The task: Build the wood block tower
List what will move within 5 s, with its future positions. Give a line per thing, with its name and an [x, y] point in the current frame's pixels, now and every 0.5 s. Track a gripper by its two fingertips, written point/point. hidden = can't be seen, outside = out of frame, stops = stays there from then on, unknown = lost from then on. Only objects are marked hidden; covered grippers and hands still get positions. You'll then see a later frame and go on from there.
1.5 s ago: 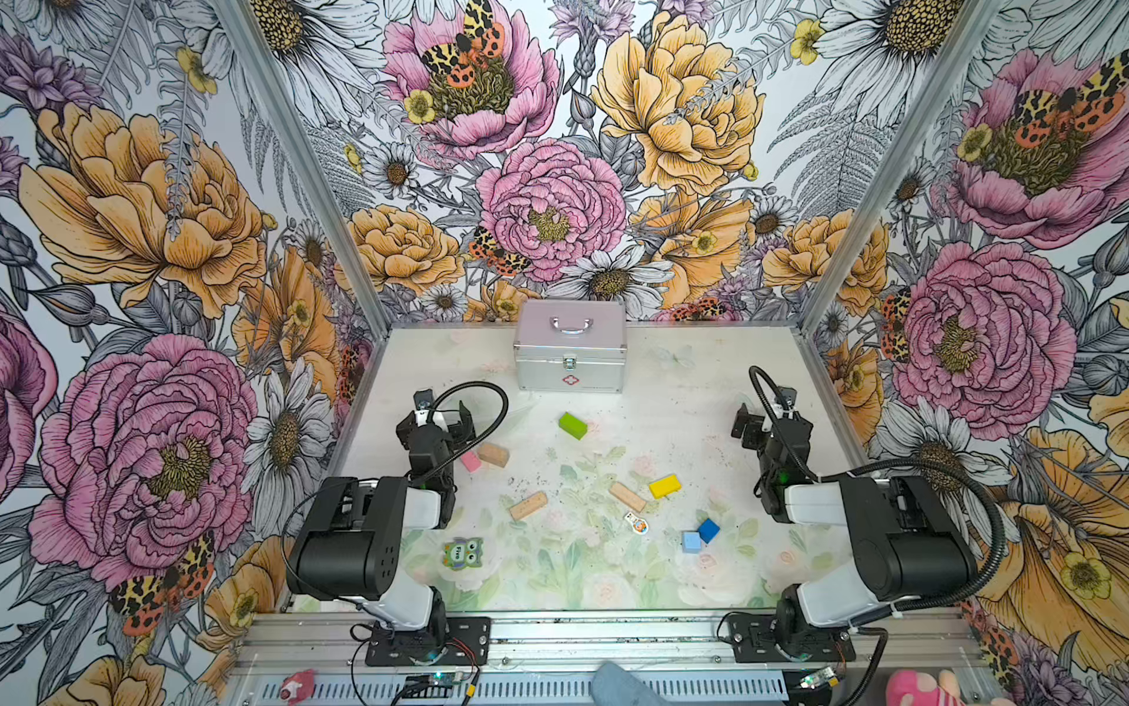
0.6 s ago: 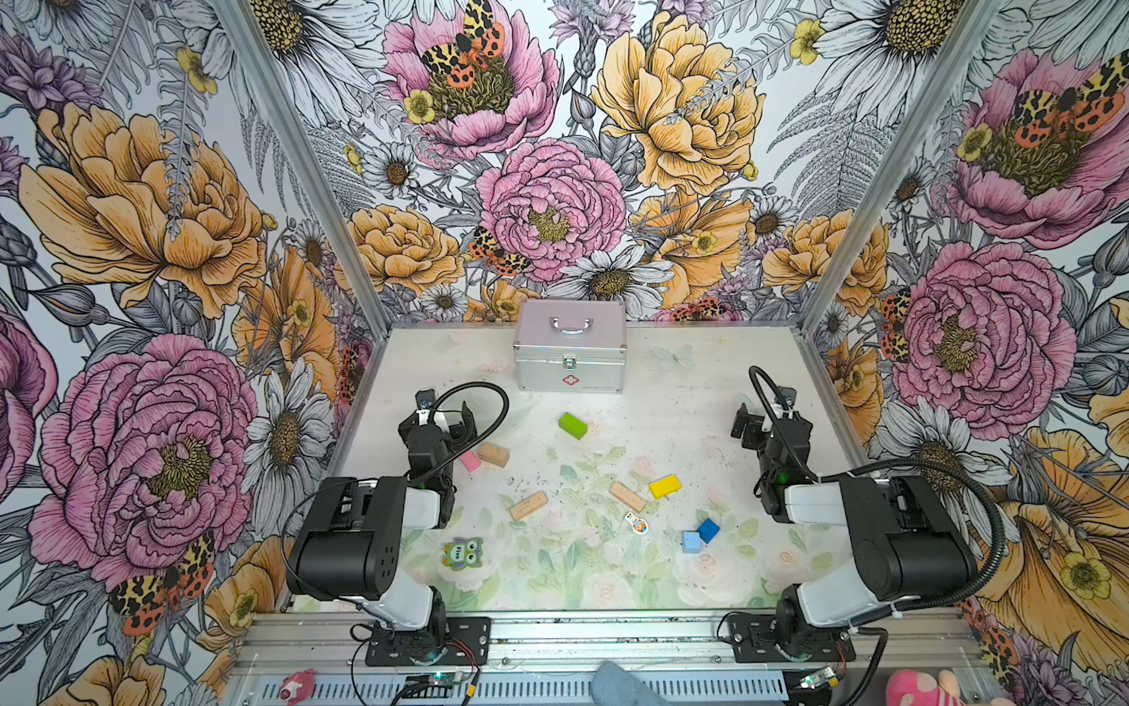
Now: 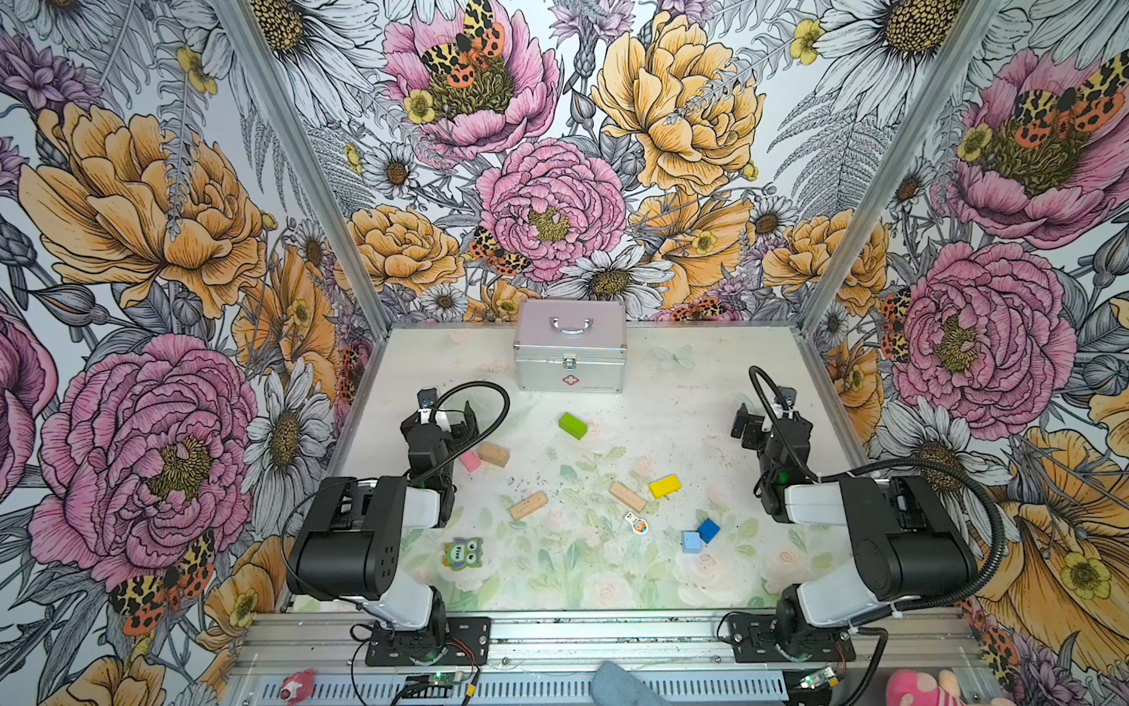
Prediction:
green rectangular block: [573, 425] [573, 425] [573, 425] [573, 425] [573, 425] [573, 425] [573, 425] [573, 425] [573, 425] [573, 427] [609, 430]
robot's left gripper: [424, 410]/[468, 404] [421, 401]/[466, 395] [435, 373]/[484, 367] [455, 389]/[504, 384] [440, 420]/[489, 408] [437, 429]/[486, 416] [436, 429]/[485, 418] [432, 428]/[482, 417] [429, 428]/[479, 416] [430, 428]/[480, 416] [445, 411]/[494, 402]
robot's right gripper: [744, 406]/[789, 414] [749, 389]/[797, 396] [741, 364]/[792, 374] [660, 384]/[707, 385] [602, 393]/[643, 399] [569, 405]/[607, 408] [555, 415]/[592, 405] [554, 428]/[584, 414] [558, 430]/[582, 417] [566, 430]/[580, 423] [597, 434]/[609, 428]

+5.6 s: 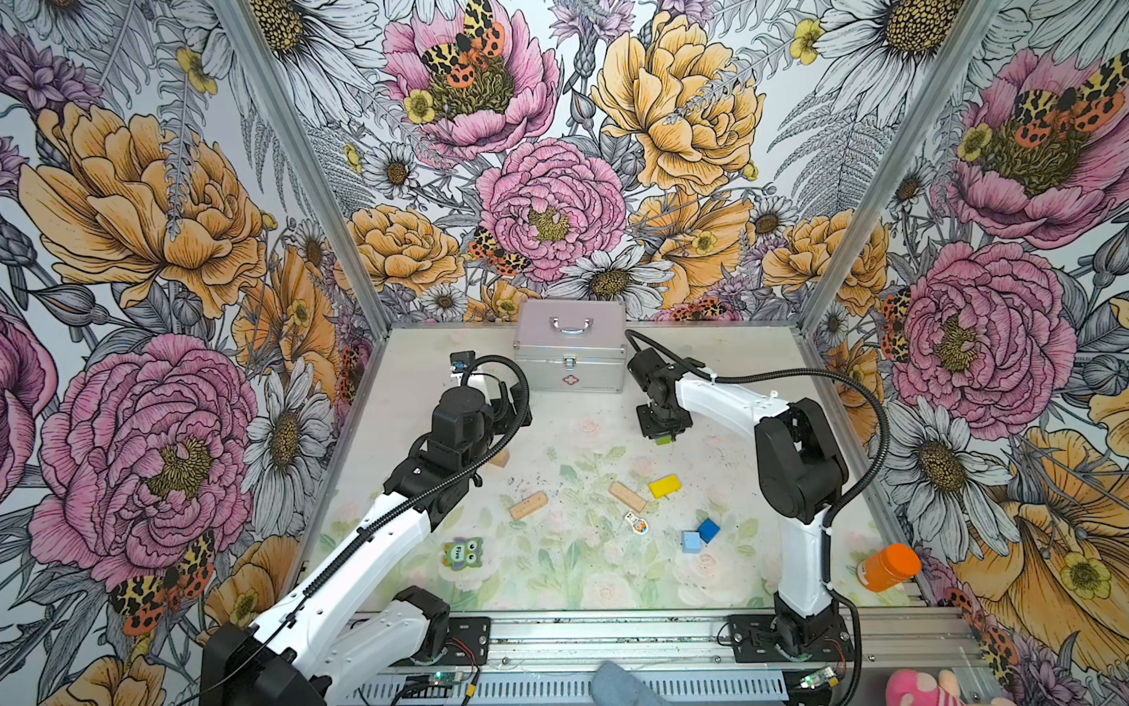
green rectangular block: [660, 432] [680, 430] [692, 427] stops
robot's left gripper: [477, 389]/[525, 384] [492, 381]/[541, 378] [491, 373]/[540, 369] [489, 374]/[539, 370] [469, 404]/[519, 396] [482, 447]/[525, 442] [478, 481]/[517, 474] stops
robot's right gripper: [654, 433]/[666, 430] [673, 430]/[686, 428] [683, 428]/[699, 426] [678, 423]/[702, 419] [622, 386]/[649, 380] [562, 399]/[585, 392] [519, 433]/[540, 423] [496, 455]/[516, 442] [491, 454]/[510, 441] stops

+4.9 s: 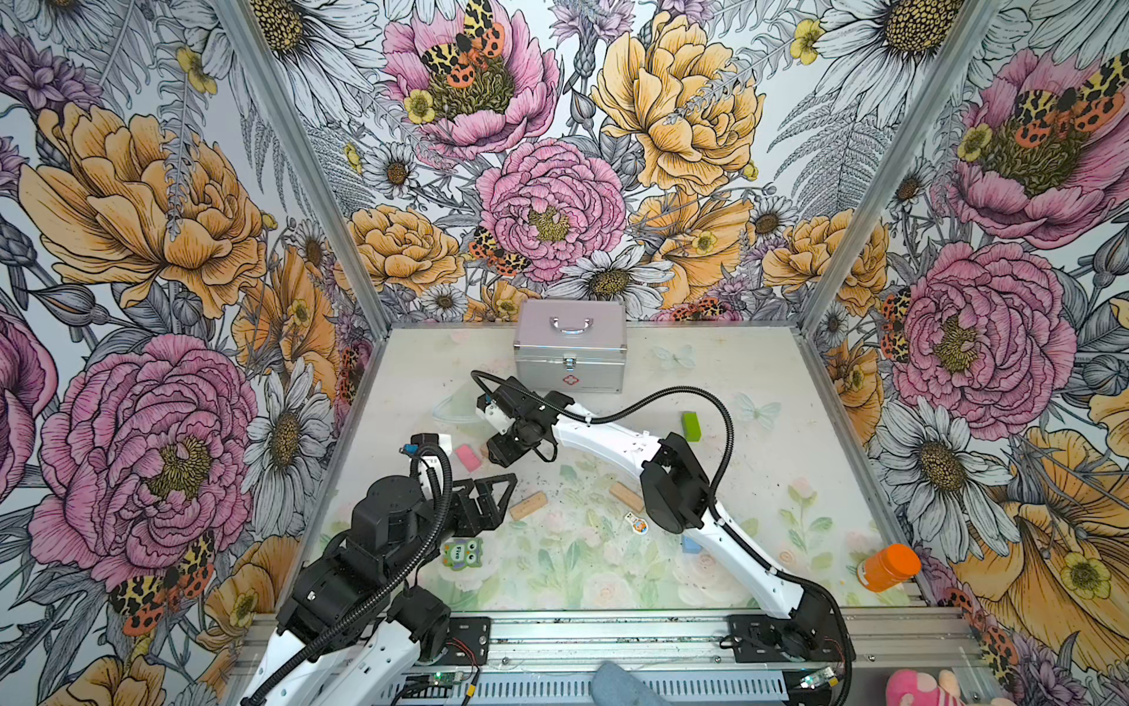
short natural wood block: [497, 455] hidden hidden hidden hidden hidden hidden hidden [674, 431] stops
robot's left gripper: [475, 482]/[516, 479] [465, 481]/[508, 476] [465, 473]/[509, 465] [490, 448]/[533, 442] [516, 428]/[559, 424] [532, 413]/[574, 412] [542, 403]/[583, 402] stops
robot's right gripper: [491, 458]/[507, 447] [501, 453]/[511, 445] [550, 449]/[561, 443] [613, 444]/[625, 439] [643, 441]/[655, 438] [659, 437]/[671, 436] [667, 434]/[679, 433] [663, 434]/[685, 432] [655, 409]/[696, 407] [657, 427]/[699, 424] [665, 432]/[706, 429]

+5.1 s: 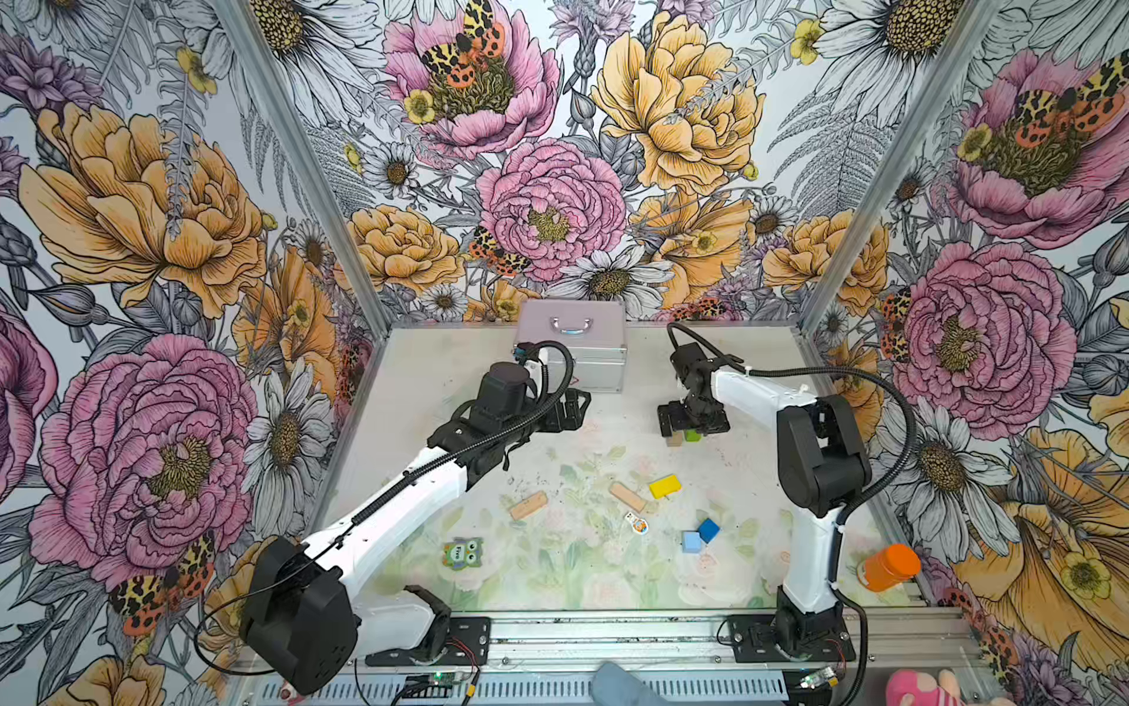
robot's right gripper: [665, 434]/[706, 431] [668, 433]/[700, 430] [671, 432]/[695, 429] [664, 426]/[698, 424] [685, 438]/[695, 438] [679, 451]/[688, 451] [670, 443]/[679, 443] [669, 439]/[677, 439] [663, 434]/[679, 436] [661, 417]/[699, 416] [663, 427]/[701, 424]

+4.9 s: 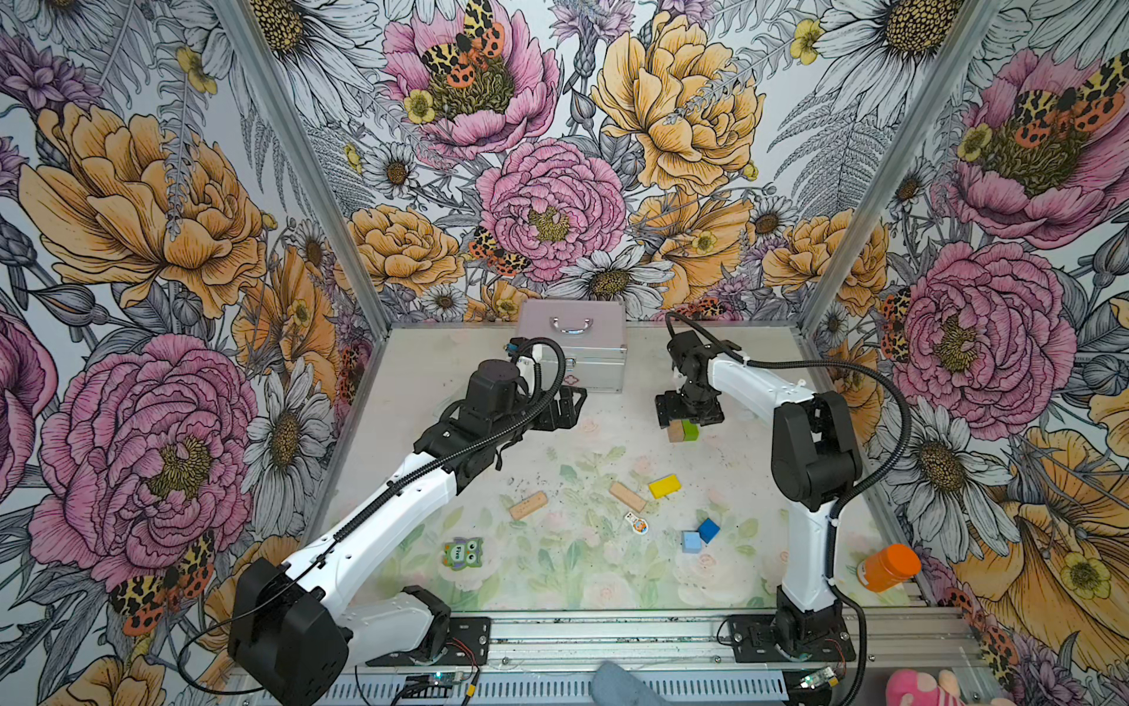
robot's left gripper: [544, 392]/[586, 394] [543, 393]/[585, 394] [543, 395]/[585, 396] [540, 393]/[582, 394] [537, 391]/[579, 392] [521, 411]/[563, 409] [503, 451]/[545, 440] [500, 476]/[542, 461] [514, 450]/[560, 438] [538, 466]/[588, 471] [524, 473]/[574, 477]
robot's right gripper: [663, 426]/[701, 423] [668, 433]/[697, 431] [673, 433]/[698, 432] [671, 433]/[704, 433] [671, 415]/[714, 416] [678, 399]/[723, 404] [669, 423]/[714, 426] [659, 423]/[703, 426] [659, 421]/[703, 423] [681, 450]/[728, 450] [680, 453]/[728, 458]

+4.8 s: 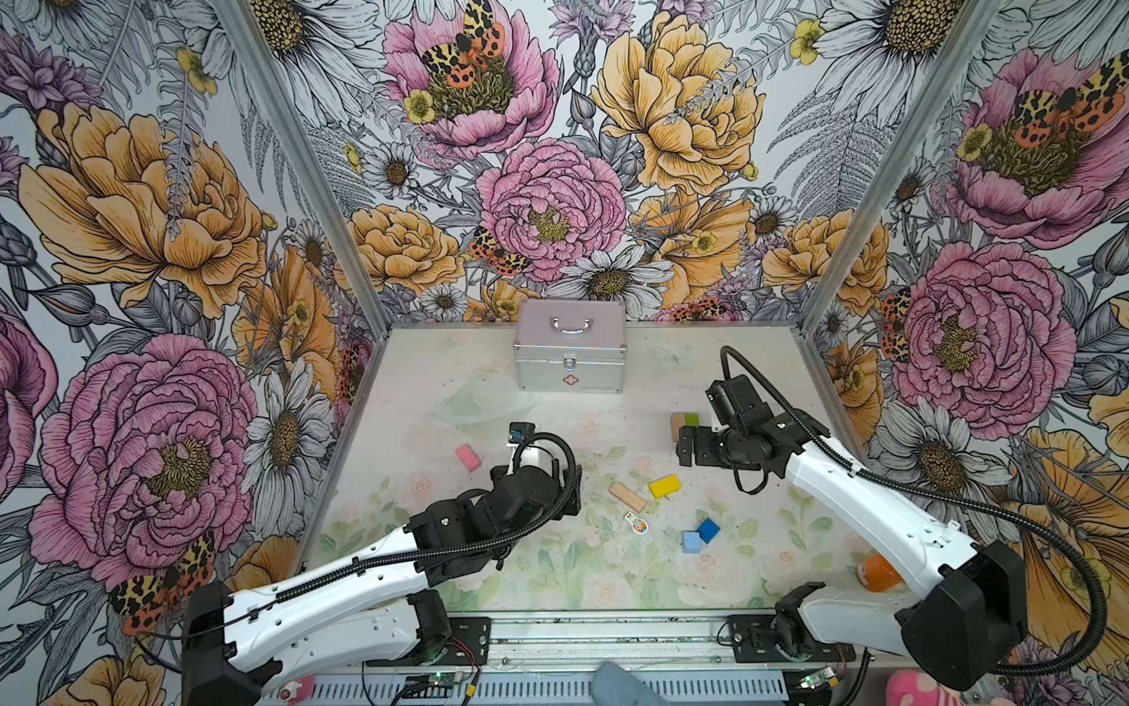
robot's left gripper: [530, 466]/[580, 470] [520, 470]/[570, 474] [489, 470]/[540, 463] [462, 465]/[511, 450] [446, 462]/[495, 447] [455, 464]/[504, 451] [466, 459]/[514, 446] [469, 458]/[516, 445] [469, 457]/[516, 444] [466, 463]/[513, 448] [464, 471]/[510, 455]
robot's right gripper: [678, 449]/[725, 452] [680, 453]/[722, 457] [666, 453]/[707, 455] [655, 449]/[694, 449] [636, 441]/[673, 442] [635, 442]/[673, 441] [639, 445]/[677, 442] stops

